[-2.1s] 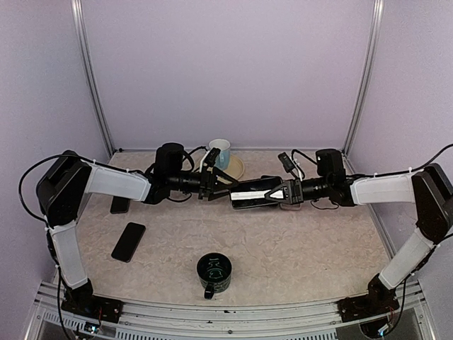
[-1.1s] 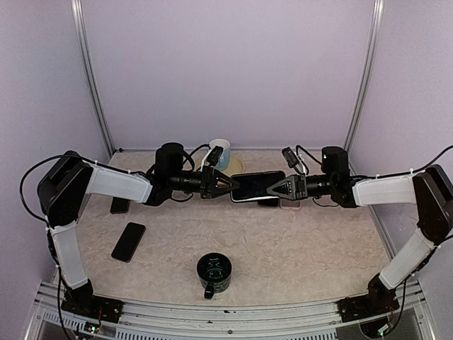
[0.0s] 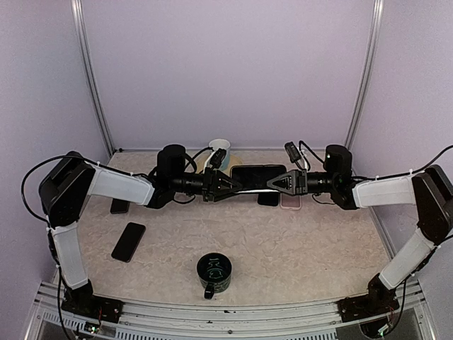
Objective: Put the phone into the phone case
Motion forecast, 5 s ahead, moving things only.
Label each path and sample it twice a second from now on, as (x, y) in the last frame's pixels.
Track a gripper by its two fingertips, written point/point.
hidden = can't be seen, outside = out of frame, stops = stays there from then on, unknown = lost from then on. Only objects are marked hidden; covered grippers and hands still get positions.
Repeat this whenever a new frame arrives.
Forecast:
black phone in a thin-rimmed case: (258, 179) (259, 179) (262, 176) (263, 179) (261, 185) (259, 187) (259, 191) stops
robot's left gripper: (241, 192)/(242, 188) (242, 192)/(242, 190) (231, 189)/(233, 183) (233, 177)/(236, 170) (240, 177)/(242, 174) (238, 179)/(239, 179) (230, 178)/(231, 172) (213, 162)/(224, 155) (182, 139)/(205, 144) (201, 154)/(222, 172) (233, 166)/(243, 197)
robot's right gripper: (268, 183)/(268, 183) (269, 184)/(269, 184) (273, 180)/(273, 180) (273, 185)/(272, 185) (272, 188)/(272, 189) (270, 192)/(270, 192) (269, 193)/(269, 194) stops

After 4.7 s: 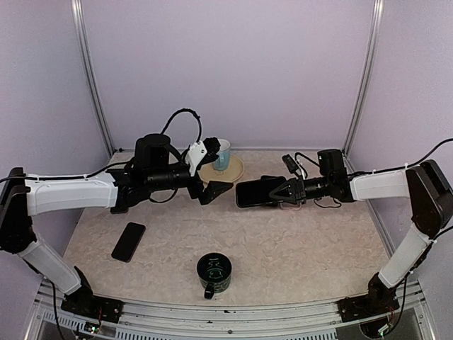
black phone in a thin-rimmed case: (261, 193) (257, 192) (253, 193) (252, 193) (250, 194) (249, 194) (247, 194) (246, 195) (234, 200) (220, 197) (208, 189)
robot's left gripper: (218, 158)/(232, 186) (241, 176)/(249, 207) (244, 180)/(251, 212) (244, 181)/(251, 213) (247, 183)/(253, 215) (250, 187)/(254, 211) (249, 187)/(254, 212) (245, 188)/(250, 212) (234, 189)/(241, 212) (222, 185)/(232, 206) (208, 180)/(221, 196)
robot's right gripper: (271, 195)/(271, 195) (266, 194)/(266, 195) (259, 198)/(260, 198) (256, 199)/(257, 199) (253, 201)/(254, 202) (253, 201)/(254, 202) (253, 201)/(254, 201) (252, 197)/(255, 199) (256, 194)/(260, 197) (260, 193)/(267, 197) (261, 194)/(270, 199)

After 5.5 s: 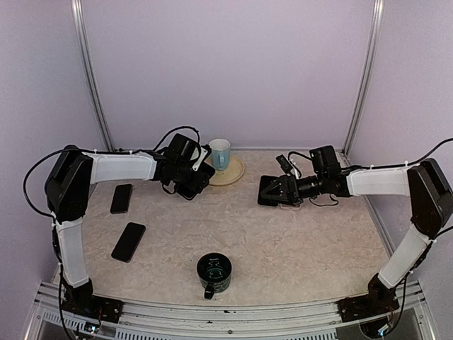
black phone in a thin-rimmed case: (195, 181) (182, 176) (176, 172) (175, 175) stops
robot's left gripper: (190, 173)/(206, 183) (171, 168)/(189, 172) (170, 167)/(187, 170) (168, 173)/(185, 174) (167, 175)/(184, 175) (165, 174)/(184, 174) (161, 174)/(183, 173) (152, 160)/(176, 159) (169, 166)/(195, 169) (192, 169)/(218, 174) (196, 172)/(221, 178)
robot's right gripper: (262, 194)/(271, 199) (263, 194)/(272, 199) (263, 196)/(273, 201) (263, 197)/(274, 202) (263, 197)/(274, 202) (263, 197)/(274, 202) (264, 198)/(274, 202) (264, 197)/(275, 202) (267, 197)/(282, 201) stops

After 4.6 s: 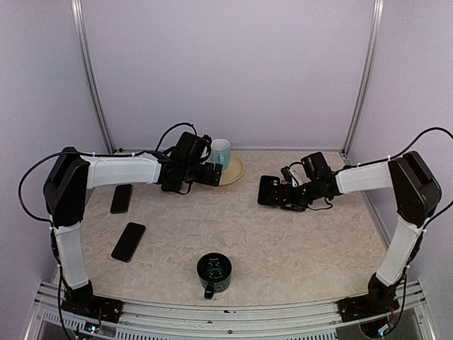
black phone case with camera cutout: (269, 191) (269, 191) (269, 191) (269, 191) (266, 191) (264, 190) (261, 192) (253, 205) stops
robot's left gripper: (194, 169)/(220, 174) (195, 172)/(221, 178) (191, 172)/(216, 178) (185, 173)/(211, 177) (183, 173)/(209, 178) (182, 173)/(208, 177) (179, 170)/(205, 174) (185, 171)/(211, 175) (193, 175)/(218, 181) (202, 184)/(226, 193) (195, 188)/(219, 197)
robot's right gripper: (267, 202)/(282, 206) (265, 201)/(281, 205) (261, 203)/(280, 207) (260, 197)/(281, 200) (265, 197)/(277, 198) (269, 199)/(274, 200) (269, 203)/(272, 203) (261, 215)/(264, 215) (252, 219)/(258, 219) (266, 207)/(274, 207) (247, 183)/(257, 177)

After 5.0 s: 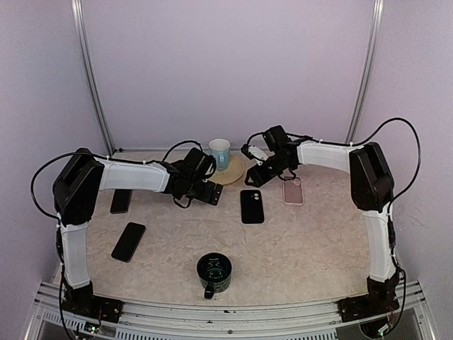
bare black phone: (129, 242) (129, 242) (129, 242) (129, 242) (129, 242) (129, 242) (129, 242) (129, 242) (131, 243) (133, 246) (135, 249)
robot's left gripper: (194, 187)/(218, 195) (174, 190)/(201, 195) (149, 213)/(176, 217) (129, 225)/(157, 227) (119, 227)/(146, 228) (124, 230)/(150, 230) (125, 228)/(150, 227) (126, 226)/(151, 226) (132, 223)/(157, 226) (137, 229)/(163, 232) (146, 217)/(172, 220)
robot's right gripper: (247, 184)/(256, 177) (249, 198)/(255, 190) (251, 197)/(257, 191) (250, 196)/(256, 189) (250, 196)/(255, 189) (249, 192)/(255, 185) (249, 192)/(255, 185) (249, 192)/(255, 185) (249, 192)/(255, 185) (250, 188)/(256, 181) (244, 191)/(251, 180)

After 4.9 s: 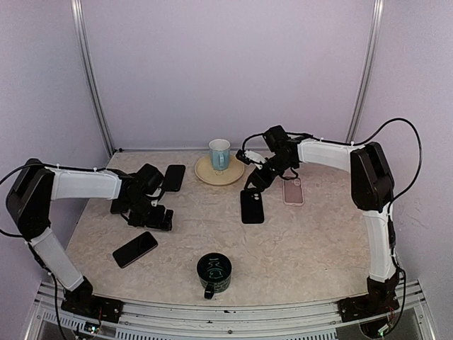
bare black phone: (135, 249) (135, 249) (135, 249) (136, 248) (139, 245) (152, 236) (169, 226) (175, 223) stops
robot's left gripper: (145, 225)/(171, 228) (128, 208)/(155, 199) (109, 246)/(132, 227) (107, 265)/(128, 246) (115, 259)/(136, 240) (129, 242)/(152, 227) (151, 224)/(175, 212) (149, 214)/(174, 202) (149, 204)/(174, 193) (152, 199)/(177, 188) (153, 198)/(178, 188)
robot's right gripper: (246, 190)/(253, 181) (225, 197)/(230, 180) (227, 197)/(232, 180) (229, 201)/(235, 184) (231, 201)/(236, 184) (245, 197)/(254, 183) (257, 185)/(267, 173) (254, 185)/(261, 175) (253, 191)/(258, 182) (252, 193)/(254, 188) (252, 191)/(252, 191)

